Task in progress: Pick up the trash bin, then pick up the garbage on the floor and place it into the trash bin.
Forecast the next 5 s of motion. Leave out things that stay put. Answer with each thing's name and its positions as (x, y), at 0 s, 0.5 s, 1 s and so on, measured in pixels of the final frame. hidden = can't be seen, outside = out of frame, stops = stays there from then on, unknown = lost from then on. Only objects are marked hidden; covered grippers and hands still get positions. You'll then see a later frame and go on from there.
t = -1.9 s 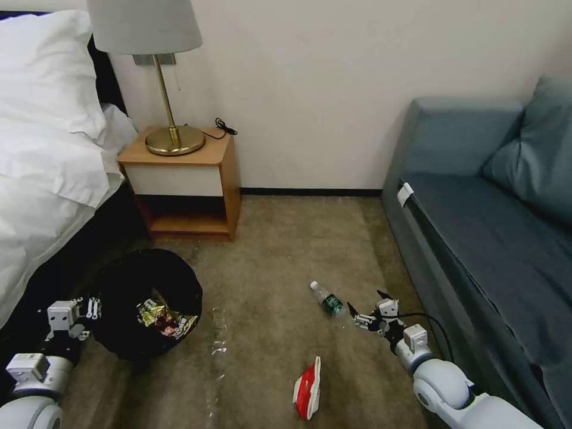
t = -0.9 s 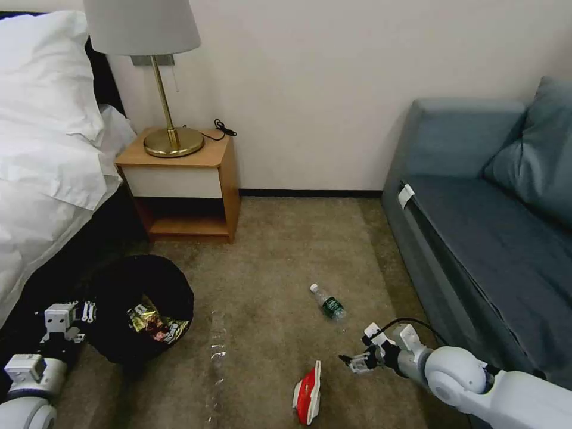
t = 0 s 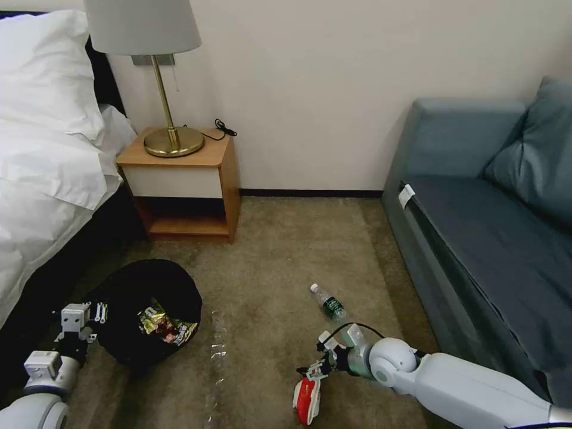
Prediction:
trash bin with black liner: (146, 313) (148, 316) (152, 314) (154, 314) (157, 313) (163, 310) (175, 310) (188, 311) (184, 311) (180, 310) (176, 310)
red and white packet: (307, 394) (307, 394) (308, 395) (316, 391) (313, 367) (295, 313) (243, 299) (182, 294) (185, 296) (188, 298) (191, 300)
robot's left gripper: (102, 295) (104, 297) (108, 296) (110, 295) (112, 295) (118, 292) (140, 290) (148, 293) (149, 294) (146, 293) (136, 292)
robot's right gripper: (311, 359) (320, 371) (320, 380) (317, 376) (317, 370) (300, 313) (253, 262) (187, 279) (197, 286) (211, 285) (266, 276)

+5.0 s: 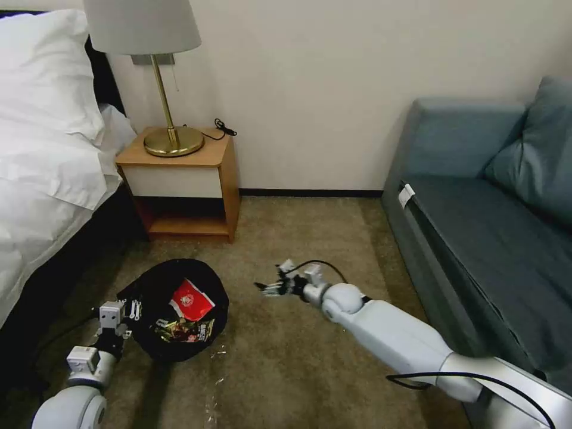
trash bin with black liner: (176, 310) (184, 315) (186, 318) (187, 318) (186, 318) (188, 318) (193, 318) (196, 317) stops
red and white packet: (191, 300) (199, 306) (200, 310) (202, 310) (201, 310) (202, 310) (206, 309) stops
plastic bottle with green label: hidden (330, 304) (330, 304) (327, 305) (322, 308) (314, 305) (303, 295) (284, 289) (253, 290) (222, 292) (205, 294)
robot's left gripper: (136, 292) (149, 295) (147, 296) (150, 298) (148, 299) (149, 299) (148, 296) (161, 299) (175, 299) (169, 299) (163, 296)
robot's right gripper: (266, 276) (312, 289) (324, 298) (328, 305) (328, 309) (326, 314) (320, 308) (302, 291) (269, 289) (231, 301) (219, 305)

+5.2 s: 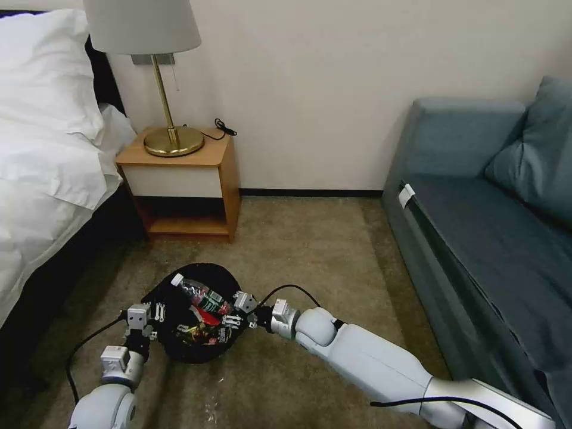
trash bin with black liner: (196, 313) (189, 309) (185, 303) (189, 294) (180, 300) (183, 294) stops
red and white packet: (207, 310) (202, 303) (200, 295) (205, 288) (200, 291) (199, 281) (201, 275) stops
plastic bottle with green label: (202, 295) (199, 302) (198, 305) (203, 294) (194, 305) (199, 290) (196, 284) (189, 289) stops
robot's left gripper: (160, 295) (154, 295) (143, 290) (149, 289) (147, 310) (132, 318) (115, 305) (94, 293) (102, 320) stops
robot's right gripper: (219, 306) (220, 304) (259, 251) (318, 260) (320, 271) (316, 280) (320, 283) (352, 256) (364, 255) stops

